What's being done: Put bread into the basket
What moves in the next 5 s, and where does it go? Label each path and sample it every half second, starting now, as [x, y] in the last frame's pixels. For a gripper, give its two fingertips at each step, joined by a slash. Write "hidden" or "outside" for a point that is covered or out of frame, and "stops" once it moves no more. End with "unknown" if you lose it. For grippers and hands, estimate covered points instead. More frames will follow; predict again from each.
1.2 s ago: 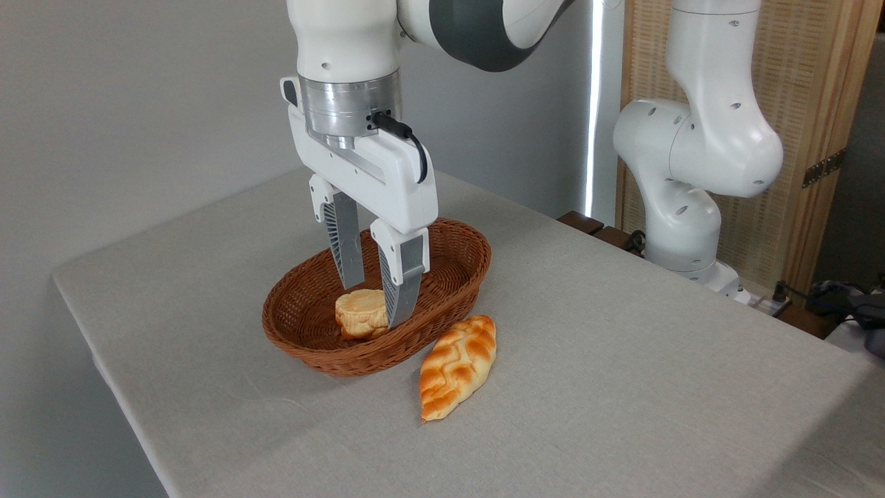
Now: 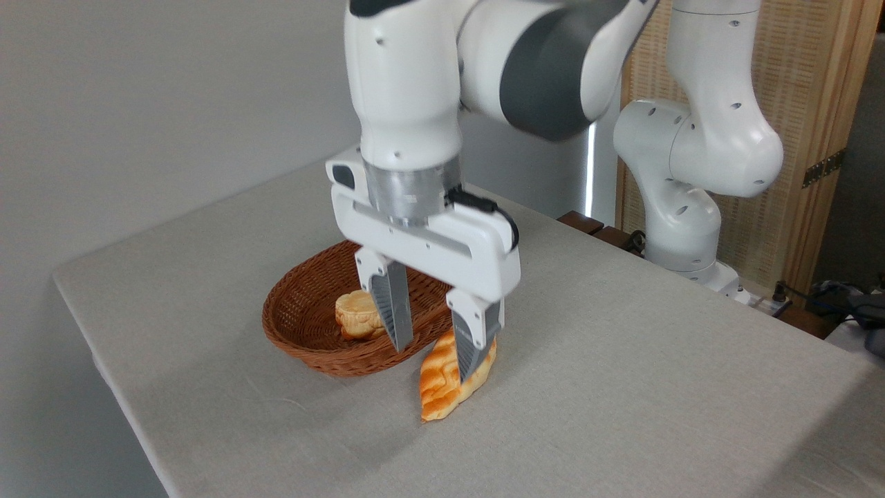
long golden braided bread: [458, 365] [458, 365] [458, 365] [458, 365] [458, 365] [456, 364] [458, 369] [470, 385] [436, 350] [406, 313] [380, 279]
robot gripper: [404, 350]/[463, 382] [409, 393]/[466, 421] [394, 394]/[453, 422] [398, 388]/[455, 414] [408, 382]/[462, 407] [412, 385]/[456, 405] [422, 387]/[451, 403] [436, 402]/[461, 413] [398, 362]/[425, 373] [368, 323]/[393, 335] [342, 287]/[364, 300]

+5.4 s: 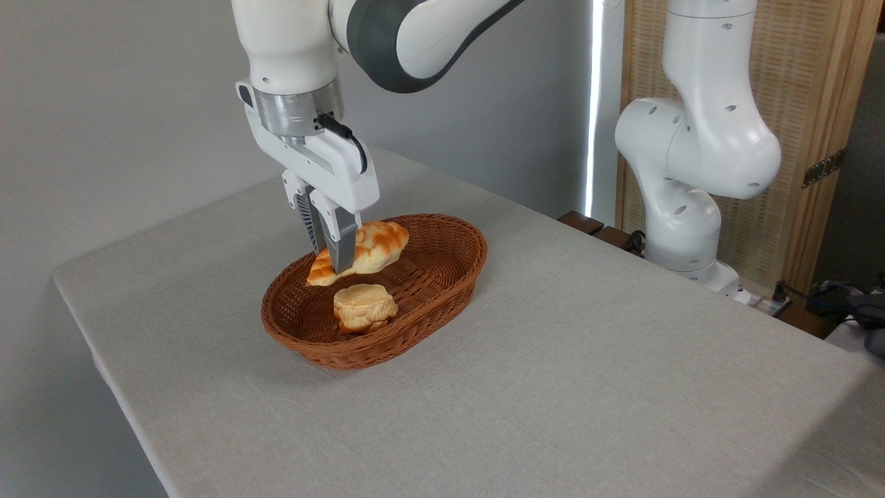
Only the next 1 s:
long golden braided bread: [359, 252] [368, 267] [376, 282]
robot gripper: [321, 259]/[340, 273] [318, 275]/[353, 297] [315, 292]/[365, 322]

